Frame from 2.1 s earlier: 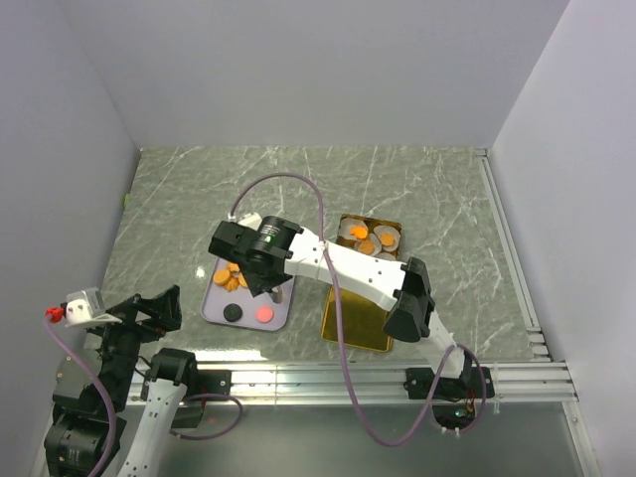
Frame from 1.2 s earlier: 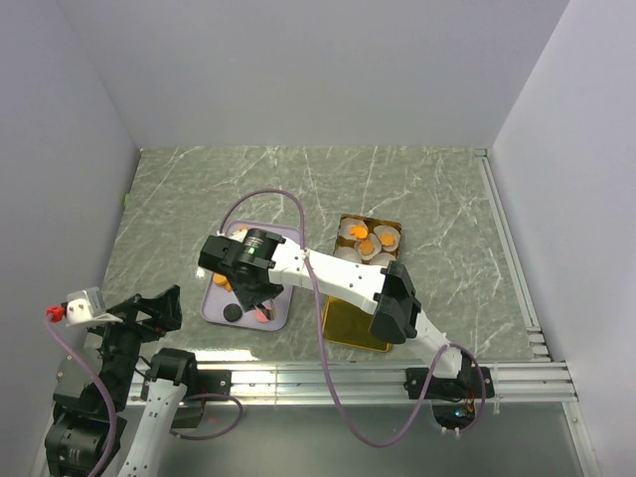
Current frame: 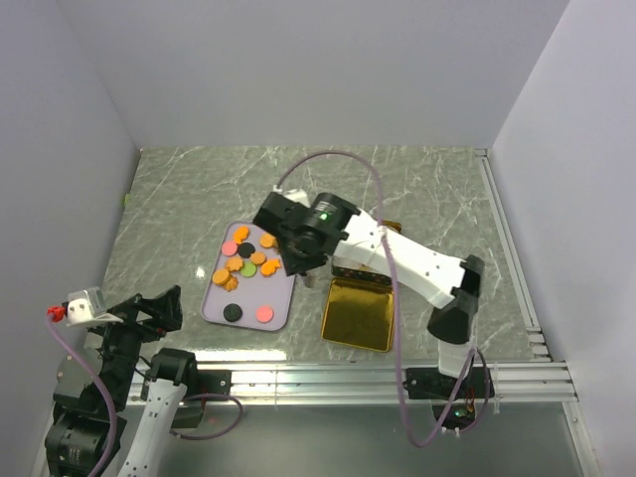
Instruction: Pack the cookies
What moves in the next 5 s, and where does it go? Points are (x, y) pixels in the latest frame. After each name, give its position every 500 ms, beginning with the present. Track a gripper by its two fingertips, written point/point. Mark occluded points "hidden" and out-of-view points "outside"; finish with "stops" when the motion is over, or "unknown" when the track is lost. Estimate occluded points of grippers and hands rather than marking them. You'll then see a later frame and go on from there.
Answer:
metal tongs: (307, 266) (356, 268) (361, 267) (359, 266) (333, 252) (291, 275) (278, 290) (276, 295) (276, 298) (278, 295) (290, 284)
robot's right gripper: (295, 270)/(307, 266) (355, 271)/(367, 269) (349, 271)/(362, 269) (350, 270)/(366, 267) (321, 251)/(337, 248) (274, 291)/(290, 284) (273, 296)/(289, 288) (272, 300)/(288, 292) (275, 302)/(287, 295) (278, 297)/(288, 292) (284, 283)/(294, 279)

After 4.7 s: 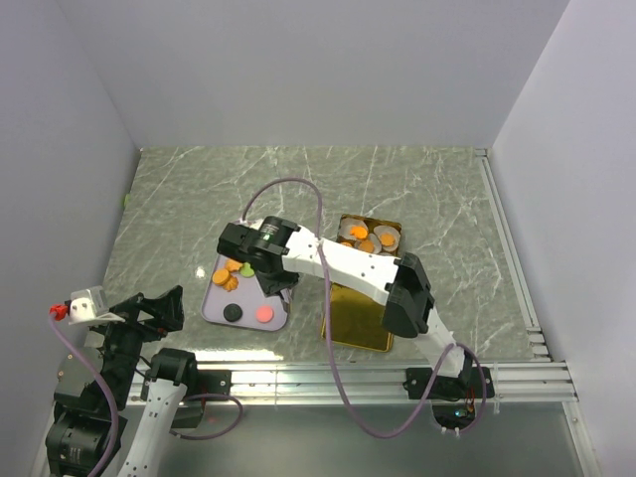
metal tongs: (280, 290) (308, 283) (374, 295) (392, 301) (397, 295) (404, 271) (417, 251) (433, 237) (439, 239) stops
robot's left gripper: (141, 294)/(178, 286) (141, 294)/(178, 286) (141, 294)/(178, 286) (142, 294)/(178, 286) (142, 294)/(178, 286) (142, 294)/(178, 286) (142, 294)/(178, 286) (140, 294)/(175, 285) (145, 287)/(182, 275) (147, 286)/(184, 273) (173, 247)/(208, 235)
robot's right gripper: (279, 291)/(288, 287) (300, 274)/(311, 271) (366, 284)/(377, 283) (386, 300)/(397, 301) (388, 292)/(399, 293) (387, 289)/(405, 290) (418, 237)/(436, 241) (429, 231)/(441, 236) (430, 241)/(446, 248) (429, 235)/(457, 246) (419, 205)/(450, 221)

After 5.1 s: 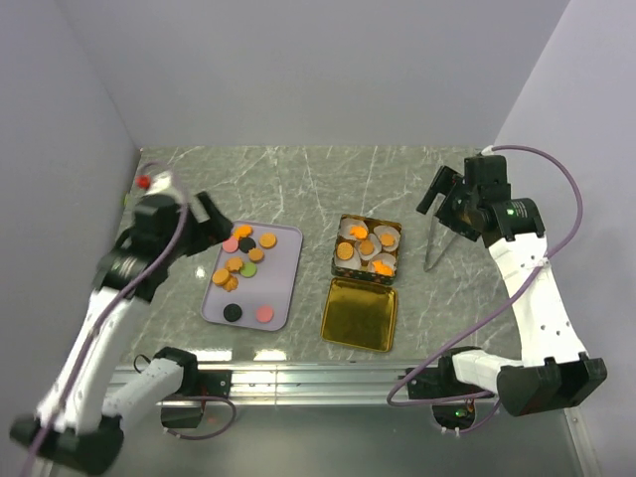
green Santa tin lid with gold inside: (359, 315) (359, 315) (359, 315) (358, 315) (353, 315) (336, 309) (322, 261) (292, 166) (315, 129) (314, 119) (314, 117)
robot's left gripper: (198, 238)/(231, 225) (331, 257)/(363, 260) (366, 296)/(389, 303) (375, 317)/(393, 325) (385, 326)/(389, 328) (365, 327)/(365, 328) (351, 261)/(351, 261) (288, 172)/(288, 172) (304, 141)/(304, 141) (292, 131)/(292, 131) (292, 129)/(292, 129)
robot's right gripper: (420, 208)/(451, 225) (428, 193)/(458, 215) (456, 178)/(486, 204) (430, 193)/(461, 214) (429, 199)/(460, 220) (429, 177)/(460, 199) (417, 130)/(441, 154) (389, 128)/(382, 156) (350, 124)/(334, 143) (344, 107)/(325, 124) (350, 94)/(329, 108)

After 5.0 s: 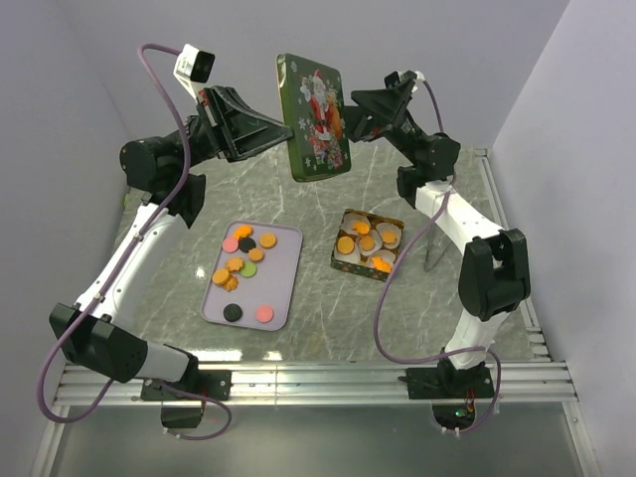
round orange cookie: (345, 244) (345, 244) (345, 244) (345, 244) (345, 244) (345, 244) (344, 244) (336, 244) (325, 253) stops
orange fish-shaped cookie: (382, 264) (382, 264) (382, 264) (382, 264) (382, 264) (382, 264) (381, 263) (374, 257) (365, 263) stops
green Santa tin lid with gold inside: (314, 117) (324, 118) (331, 115) (349, 121) (375, 143) (408, 197) (469, 183) (462, 190) (432, 194) (391, 205) (362, 215)
square cookie tin with paper cups: (368, 245) (368, 245) (368, 245) (368, 245) (368, 245) (368, 245) (366, 245) (358, 241) (346, 247) stops
robot's left gripper: (291, 129)/(291, 129) (296, 126)/(296, 126) (286, 115)/(286, 115) (297, 120)/(290, 115) (298, 164)/(304, 143) (304, 194)/(327, 183) (324, 242)/(340, 243) (324, 244)/(324, 244) (307, 258)/(316, 258) (284, 237)/(309, 231) (281, 239)/(298, 224)
robot's right gripper: (350, 93)/(329, 107) (345, 101)/(328, 111) (348, 119)/(338, 125) (364, 128)/(362, 129) (383, 134)/(383, 135) (410, 191)/(411, 193) (463, 180)/(465, 182) (459, 187)/(460, 189) (433, 191)/(435, 193) (391, 202)/(392, 204) (355, 213)/(356, 214)

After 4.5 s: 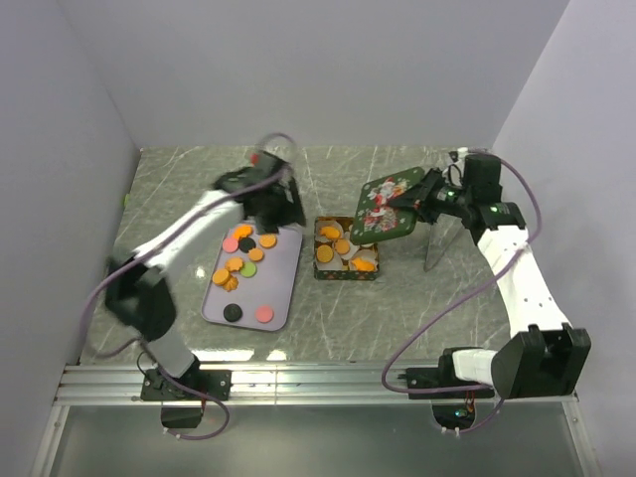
green Santa tin lid with gold inside: (388, 206) (360, 216) (337, 226) (335, 231) (335, 235) (343, 237) (348, 239) (353, 240) stops
square cookie tin with paper cups: (346, 248) (346, 248) (346, 248) (346, 248) (346, 248) (347, 248) (350, 248) (354, 247) stops
robot's left gripper: (278, 232)/(303, 224) (283, 240)/(300, 225) (296, 239)/(309, 226) (306, 245)/(319, 233) (309, 251)/(322, 239) (314, 246)/(326, 236) (317, 244)/(330, 235) (322, 246)/(335, 237) (327, 245)/(340, 236) (322, 244)/(339, 234) (326, 242)/(344, 232)
robot's right gripper: (388, 203)/(389, 205) (353, 214)/(354, 215) (339, 220)/(340, 222) (337, 229)/(338, 230) (338, 233)/(338, 234) (344, 237)/(352, 244) (353, 230)/(368, 238) (368, 240)/(387, 247) (381, 237)/(401, 244) (390, 244)/(403, 256) (398, 239)/(405, 253)

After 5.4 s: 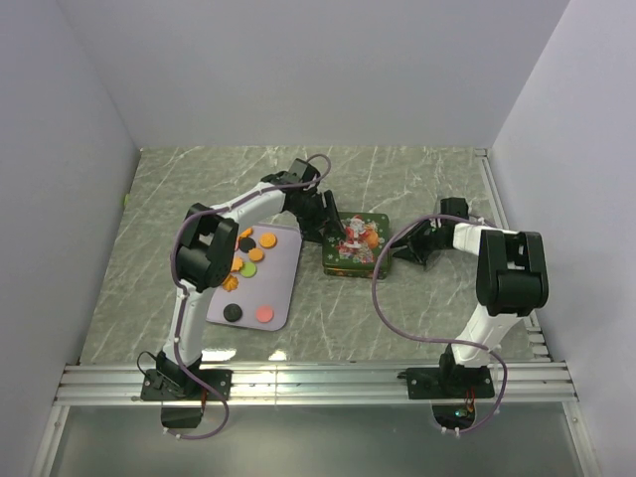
green Santa tin lid with gold inside: (356, 241) (352, 240) (351, 241) (354, 242) (354, 242) (354, 242) (354, 242) (350, 242) (343, 242) (341, 242) (346, 242)
robot's left gripper: (326, 243)/(345, 234) (322, 242)/(344, 233) (319, 243)/(344, 234) (323, 245)/(348, 237) (323, 245)/(348, 238) (323, 246)/(348, 238) (322, 245)/(349, 236) (319, 236)/(347, 227) (302, 233)/(331, 223) (295, 248)/(322, 237) (308, 237)/(334, 227)
robot's right gripper: (389, 247)/(392, 253) (384, 248)/(387, 254) (382, 247)/(385, 253) (408, 229)/(412, 234) (378, 223)/(380, 229) (376, 233)/(378, 237) (381, 232)/(383, 236) (387, 233)/(389, 236) (391, 211)/(395, 215) (402, 231)/(407, 236) (391, 257)/(396, 262)

